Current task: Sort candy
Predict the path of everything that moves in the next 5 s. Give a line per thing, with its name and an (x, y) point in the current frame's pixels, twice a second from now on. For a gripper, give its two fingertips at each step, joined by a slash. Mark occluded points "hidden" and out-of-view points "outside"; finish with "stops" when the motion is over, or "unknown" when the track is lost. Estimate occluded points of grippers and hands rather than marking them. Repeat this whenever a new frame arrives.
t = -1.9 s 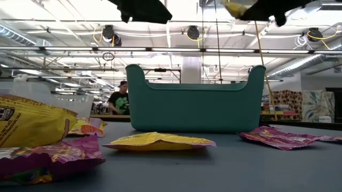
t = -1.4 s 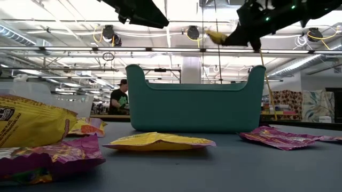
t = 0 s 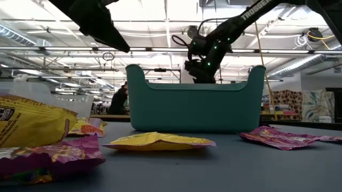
yellow candy packet: (81, 127) (81, 127) (81, 127) (81, 127) (81, 127) (81, 127) (81, 127) (81, 127) (79, 127) (74, 126) (80, 106)
clear plastic bin: (44, 106) (44, 106) (44, 106) (44, 106) (45, 105) (51, 105) (55, 106) stops
robot's left gripper: (129, 51)/(129, 49) (129, 51)/(129, 49) (123, 64)/(123, 60) (78, 90)/(75, 87) (71, 109)/(67, 106) (71, 114)/(68, 113) (72, 89)/(67, 85) (50, 105)/(40, 105) (56, 121)/(47, 125) (54, 136)/(46, 143) (59, 125)/(58, 126)
robot's right gripper: (193, 97)/(193, 97) (194, 93)/(195, 93) (209, 48)/(211, 52) (229, 37)/(225, 44) (238, 40)/(232, 47) (239, 35)/(231, 43) (239, 35)/(231, 41) (240, 36)/(231, 42) (252, 47)/(241, 52) (253, 46)/(242, 52) (245, 34)/(235, 42)

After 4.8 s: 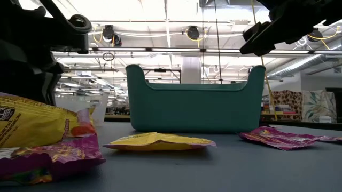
yellow candy packet: (71, 125) (95, 76) (123, 37) (142, 16) (146, 20) (165, 15) (207, 0) (218, 0) stops
robot's left gripper: (54, 135)/(52, 136) (87, 76)/(86, 76) (126, 2)/(125, 1) (134, 13)/(133, 12) (140, 17)/(139, 16) (126, 14)/(121, 9) (51, 52)/(32, 57) (29, 76)/(1, 83) (16, 88)/outside (18, 87)/(12, 89) (28, 83)/(24, 83)
robot's right gripper: (252, 46)/(241, 52) (236, 5)/(224, 14) (184, 30)/(179, 24) (144, 27)/(144, 12) (147, 28)/(147, 23) (159, 31)/(159, 27) outside outside outside outside outside

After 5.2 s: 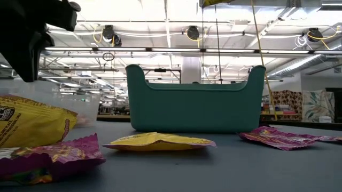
yellow candy packet: (218, 0) (218, 0) (215, 1) (210, 1) (210, 2) (208, 5) (199, 11) (192, 24) (193, 54) (192, 78) hidden
robot's left gripper: (32, 82)/(29, 82) (42, 81)/(40, 81) (50, 79)/(44, 77) (96, 45)/(91, 40) (142, 17)/(146, 14) (153, 19)/(159, 16) (168, 21)/(177, 17) (151, 32)/(159, 32) (150, 33)/(158, 34) (147, 37)/(154, 39) (147, 37)/(154, 39)
robot's right gripper: outside outside outside (212, 2)/outside (211, 1)/outside (208, 6)/(206, 4) (196, 4)/(197, 6) (187, 17)/(189, 17) (189, 62)/(190, 62) (188, 83)/(189, 83) (183, 98)/(186, 98)

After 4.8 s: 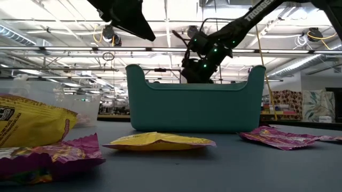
robot's left gripper: (147, 37)/(154, 39) (148, 38)/(154, 39) (131, 5)/outside outside outside outside outside outside outside outside outside
robot's right gripper: (184, 95)/(186, 95) (185, 80)/(189, 81) outside/(197, 7) outside (157, 17)/(152, 28) (97, 36)/(106, 43) (96, 34)/(106, 42) (97, 30)/(106, 39) outside outside outside

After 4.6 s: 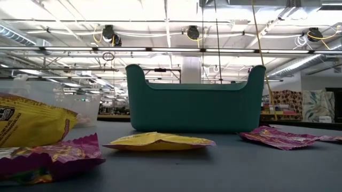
yellow candy packet: hidden hidden hidden hidden hidden hidden hidden (199, 5) (198, 7) (194, 8) (189, 7)
robot's left gripper: outside outside outside outside outside outside (133, 1)/(143, 7) (133, 12)/(142, 17) (133, 11)/(141, 16) outside outside
robot's right gripper: outside outside outside outside outside outside (210, 1)/outside (206, 7)/(205, 5) (206, 7)/(205, 6) (203, 6)/(203, 6) outside/(198, 1)

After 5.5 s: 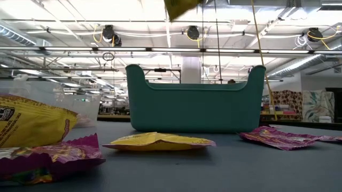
yellow candy packet: (183, 3) (201, 23) (193, 39) hidden hidden hidden hidden hidden hidden hidden hidden
robot's left gripper: outside outside (158, 10)/(159, 6) (156, 13)/(157, 7) (146, 35)/(147, 29) (118, 39)/(115, 28) (54, 67)/(38, 49) (48, 76)/(27, 59) (82, 76)/(74, 64) (83, 75)/(75, 64) (86, 74)/(78, 63)
robot's right gripper: outside (214, 18)/(214, 18) (197, 38)/(197, 38) (191, 75)/(191, 75) (194, 93)/(195, 94) (196, 74)/(199, 76) (198, 30)/(198, 35) (240, 33)/(225, 42) (262, 69)/(221, 74) (198, 156)/(173, 135) (195, 158)/(185, 148)

